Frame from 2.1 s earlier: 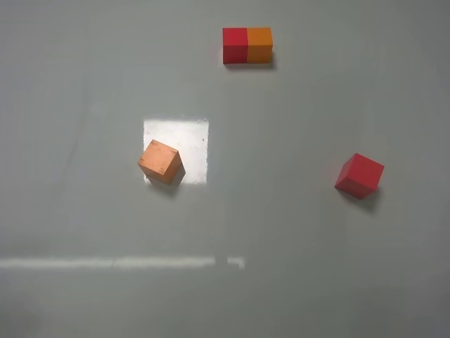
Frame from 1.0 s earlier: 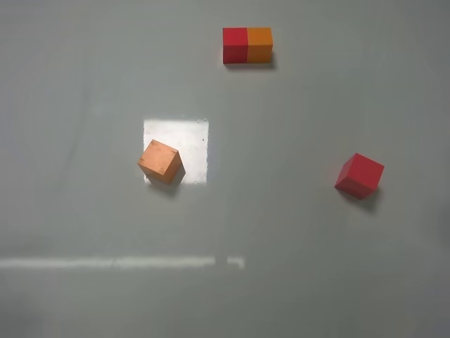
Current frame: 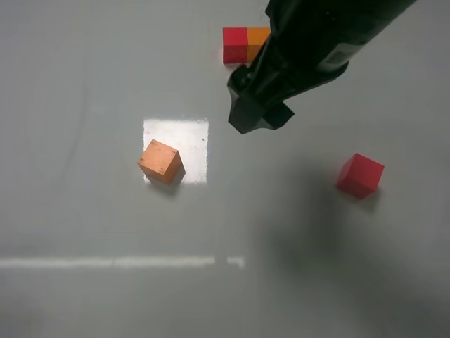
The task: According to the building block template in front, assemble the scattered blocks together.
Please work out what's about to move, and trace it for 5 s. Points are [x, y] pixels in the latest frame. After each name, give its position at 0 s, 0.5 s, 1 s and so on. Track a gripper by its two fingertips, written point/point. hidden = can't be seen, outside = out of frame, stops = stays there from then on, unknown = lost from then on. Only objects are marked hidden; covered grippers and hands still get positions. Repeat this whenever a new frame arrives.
orange cube: [160, 162] [160, 162] [160, 162] [160, 162] [160, 162] [160, 163] [178, 132] [264, 83] [402, 125] [420, 174] [412, 178]
black robot gripper: [269, 105]/[274, 100] [181, 134]/[195, 116] [131, 157]/[153, 128] [136, 174]/[164, 134] [141, 191]/[175, 140] [147, 190]/[175, 147] [170, 146]/[188, 120] [251, 96]/[274, 73] [387, 141]/[412, 118] [406, 194]/[426, 164] [398, 196]/[418, 167]

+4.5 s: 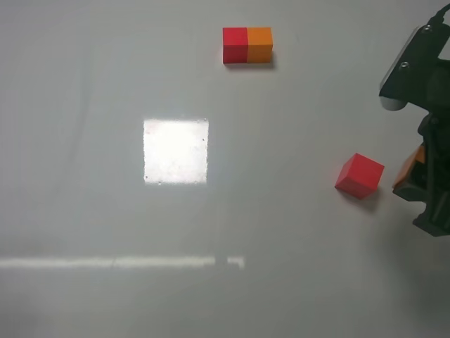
orange cube: [419, 175] [412, 179] [404, 182] [396, 187] [387, 192] [382, 194] [379, 195] [377, 195] [378, 195] [387, 195] [384, 197]
red cube: [359, 176] [359, 176] [359, 176] [358, 176] [356, 176] [354, 176] [352, 175] [350, 175] [352, 174] [361, 174] [356, 178]
black robot gripper: [405, 195]/[425, 165] [398, 196]/[418, 167] [390, 197]/[411, 170] [381, 201]/[403, 174] [373, 204]/[395, 178] [364, 206]/[394, 177] [355, 209]/[396, 173] [349, 207]/[392, 172] [350, 199]/[381, 174] [361, 199]/[386, 176] [360, 205]/[380, 178]

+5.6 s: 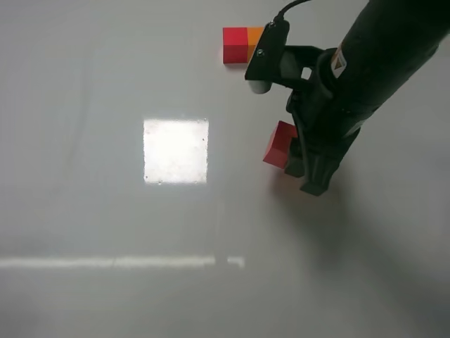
orange cube: [314, 154] [281, 163] [279, 165] [278, 168] stops
red cube: [284, 145] [251, 160] [249, 163] [247, 168] stops
black robot gripper: [294, 173]/[304, 139] [264, 183]/[266, 149] [263, 186]/[264, 151] [262, 190]/[264, 154] [262, 198]/[265, 146] [278, 172]/[292, 115] [379, 111]/[400, 87] outside outside outside outside

